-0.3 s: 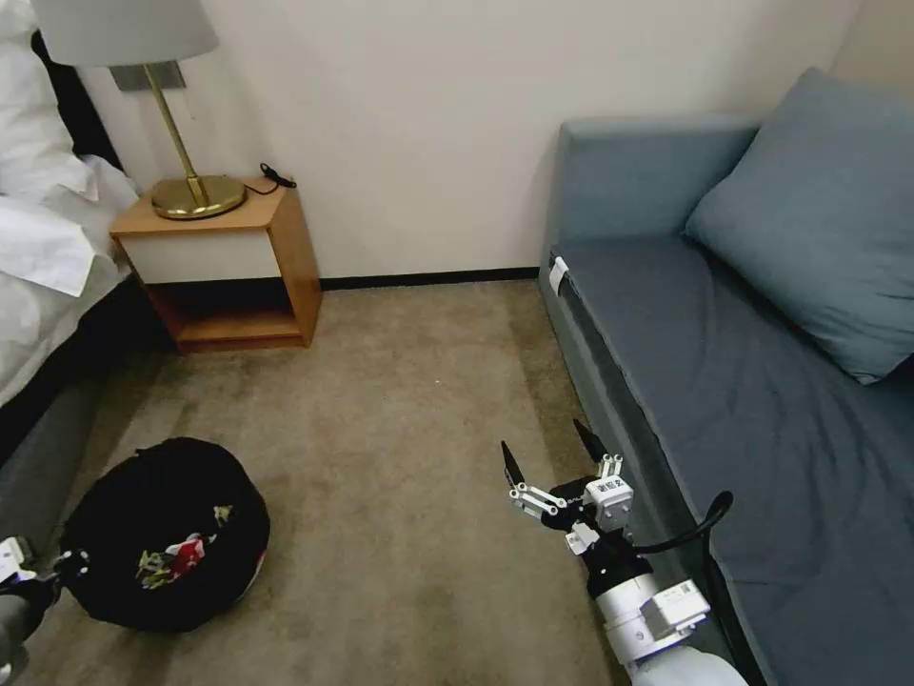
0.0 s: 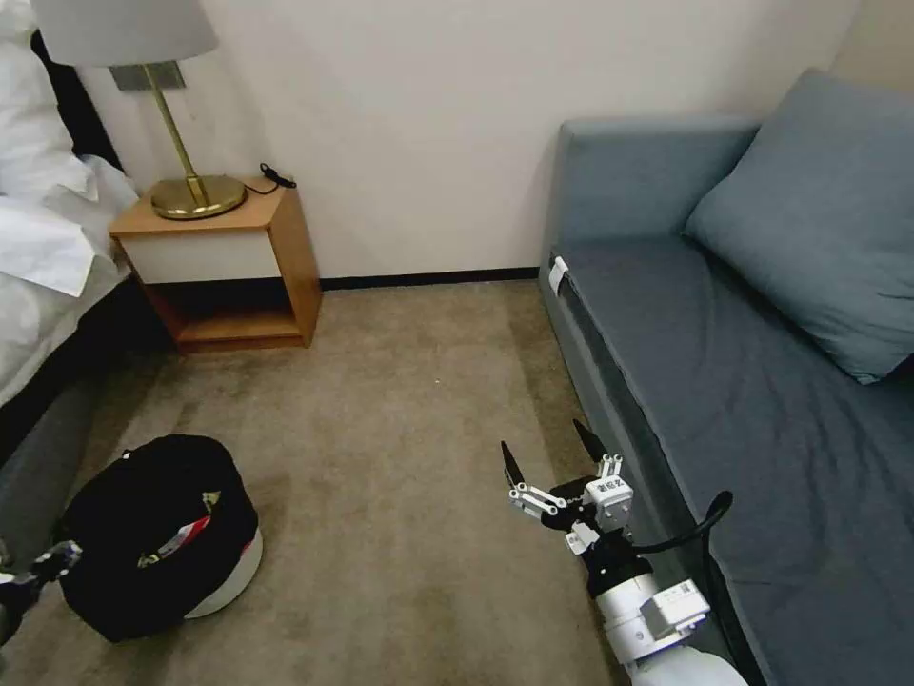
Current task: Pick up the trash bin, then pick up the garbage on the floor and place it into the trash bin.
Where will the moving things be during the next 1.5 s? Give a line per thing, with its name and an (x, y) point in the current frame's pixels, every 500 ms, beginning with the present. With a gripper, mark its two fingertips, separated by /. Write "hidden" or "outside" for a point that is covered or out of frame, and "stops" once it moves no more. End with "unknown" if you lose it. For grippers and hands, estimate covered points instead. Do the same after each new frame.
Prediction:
robot's left gripper: (58, 559)/(87, 537) (42, 462)/(124, 439) (162, 464)/(245, 463) (161, 466)/(245, 465)

